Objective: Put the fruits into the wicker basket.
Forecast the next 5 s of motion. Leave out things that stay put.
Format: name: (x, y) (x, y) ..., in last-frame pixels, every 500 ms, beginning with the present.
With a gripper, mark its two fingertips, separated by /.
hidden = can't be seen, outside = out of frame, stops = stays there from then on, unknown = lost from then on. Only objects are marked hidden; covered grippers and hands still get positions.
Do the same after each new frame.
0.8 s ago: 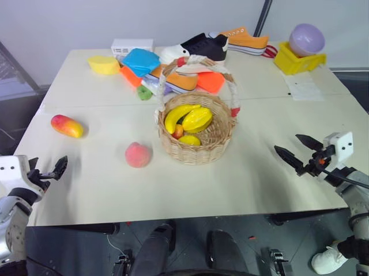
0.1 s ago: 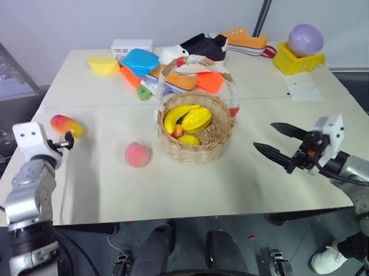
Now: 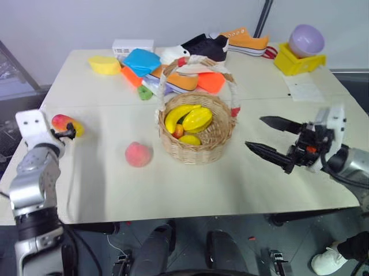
red-yellow mango: (67, 126) (67, 126) (68, 124) (82, 111) (122, 113) (174, 127) (208, 136) (208, 136) (209, 137) (209, 137) (227, 134)
pink peach: (138, 155) (138, 155) (138, 155) (138, 155) (138, 155) (138, 155) (142, 152) (164, 139) (186, 126) (192, 121) (208, 118)
wicker basket: (197, 122) (197, 122) (197, 122) (197, 122) (197, 122) (197, 122) (197, 122) (197, 122) (197, 122) (197, 122) (215, 119)
left gripper: (45, 124)/(70, 123) (53, 119)/(80, 118) (58, 119)/(81, 119) (71, 111)/(92, 115) (92, 110)/(111, 119) (113, 118)/(129, 133) (123, 129)/(138, 147) (150, 120)/(165, 140) (176, 112)/(192, 132) (178, 111)/(192, 133) (177, 114)/(189, 139)
right gripper: (244, 143)/(259, 118) (225, 157)/(235, 127) (215, 165)/(225, 134) (219, 164)/(229, 134) (222, 160)/(233, 131) (223, 157)/(235, 128) (221, 154)/(234, 125) (220, 154)/(233, 126) (218, 154)/(232, 126) (220, 131)/(238, 110) (240, 107)/(260, 95)

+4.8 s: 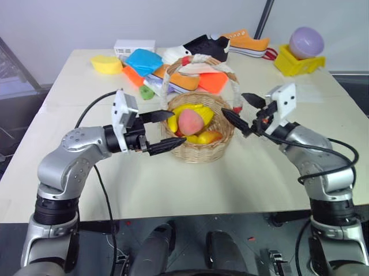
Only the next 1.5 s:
red-yellow mango: (209, 137) (254, 129) (300, 121) (327, 117)
pink peach: (190, 121) (236, 113) (283, 104) (311, 99)
wicker basket: (197, 122) (243, 115) (288, 108) (315, 103)
left gripper: (175, 114)/(187, 139) (179, 114)/(192, 139) (184, 114)/(197, 139) (174, 114)/(188, 136)
right gripper: (221, 108)/(241, 94) (270, 104)/(289, 96) (318, 100)/(337, 99) (355, 108)/(368, 102)

